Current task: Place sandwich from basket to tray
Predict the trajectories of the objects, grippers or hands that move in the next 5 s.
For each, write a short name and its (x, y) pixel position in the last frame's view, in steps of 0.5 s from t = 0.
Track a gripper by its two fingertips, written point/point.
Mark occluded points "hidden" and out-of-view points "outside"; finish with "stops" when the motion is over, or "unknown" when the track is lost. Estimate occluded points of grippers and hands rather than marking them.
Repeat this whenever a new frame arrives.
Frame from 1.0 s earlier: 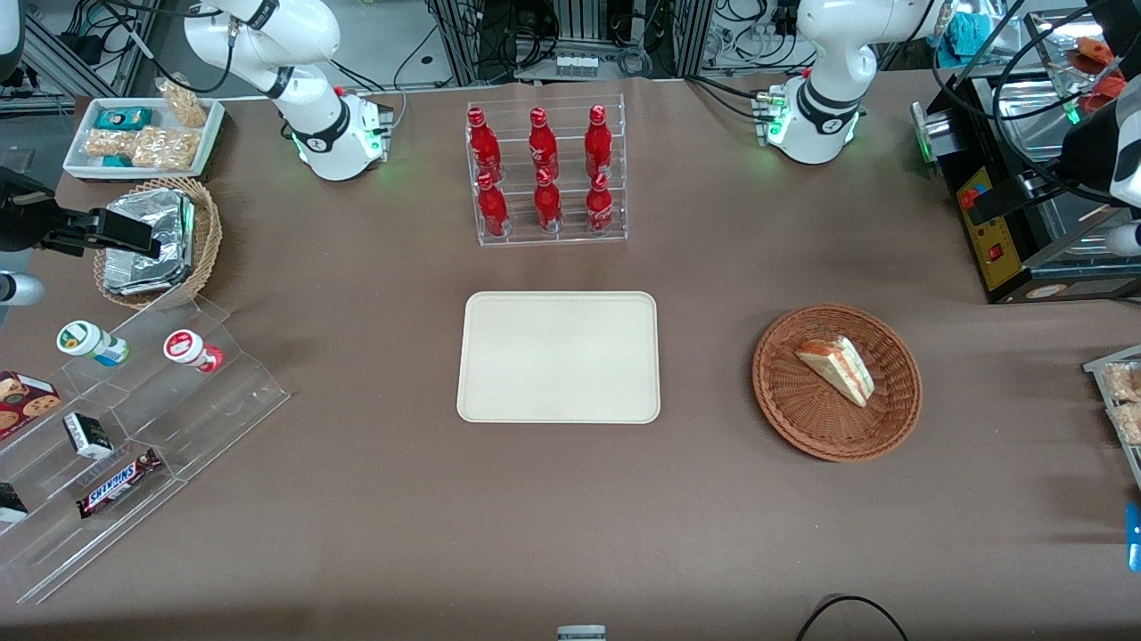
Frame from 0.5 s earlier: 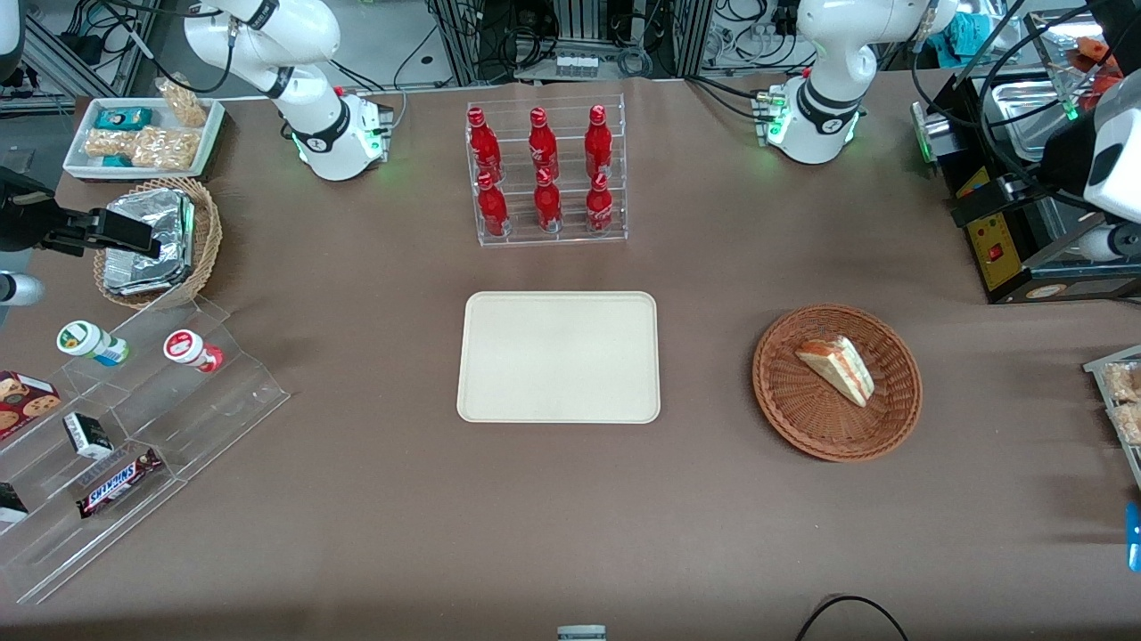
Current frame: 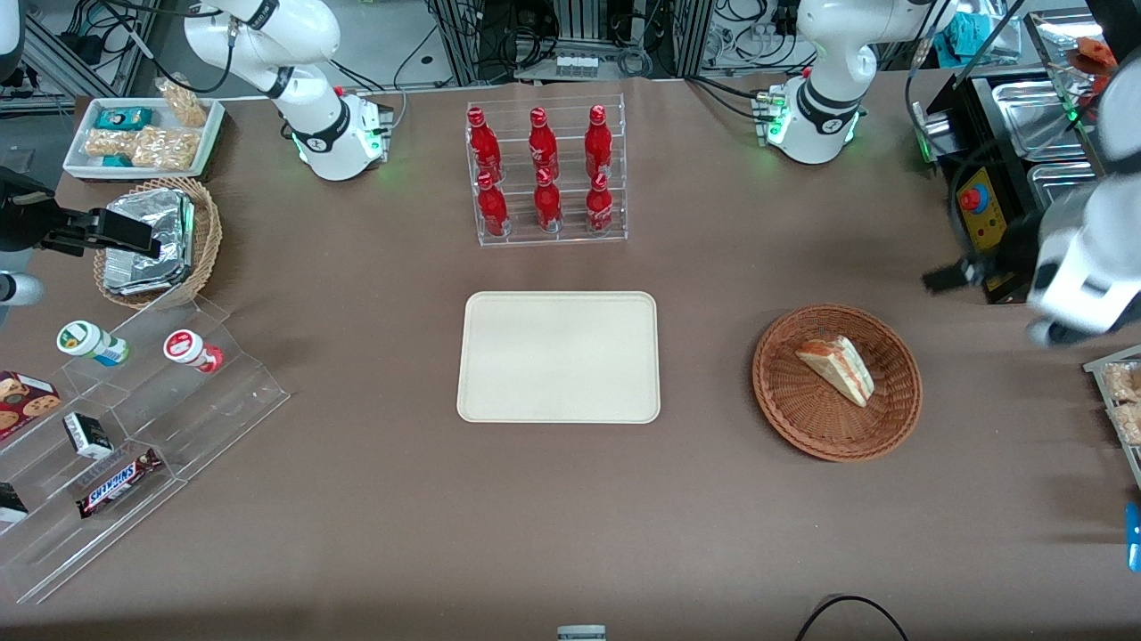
wedge sandwich: (838, 369) (838, 369) (838, 369) (838, 369) (838, 369) (838, 369) (838, 369) (835, 384) (696, 365) (593, 351) (562, 345)
gripper: (924, 289)/(985, 265) (879, 350)/(925, 327) (873, 374)/(910, 340) (828, 389)/(861, 355) (824, 390)/(855, 354) (827, 384)/(858, 347) (826, 376)/(847, 348) (839, 380)/(845, 373) (689, 356)/(700, 351) (572, 326)/(586, 323) (546, 329)/(561, 326)

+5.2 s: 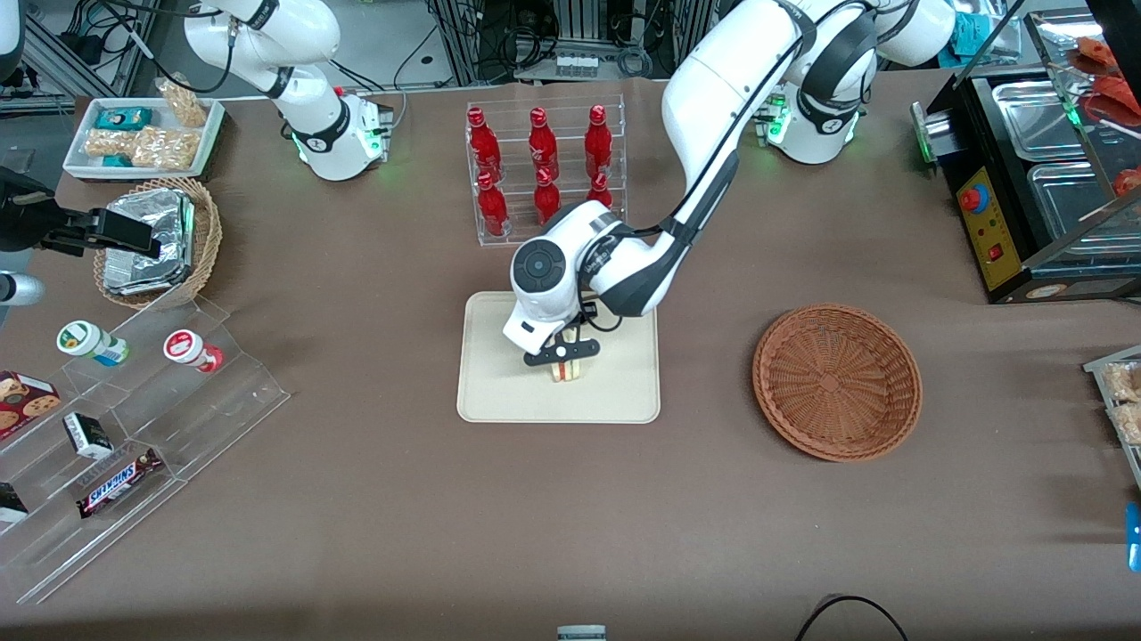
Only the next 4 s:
gripper: (554, 330)/(570, 327) (545, 341)/(590, 333) (638, 353)/(692, 336) (816, 308)/(880, 293) (929, 255)/(1003, 252) (925, 219)/(1000, 214) (920, 184)/(996, 179) (912, 197)/(987, 192) (912, 200)/(987, 194)

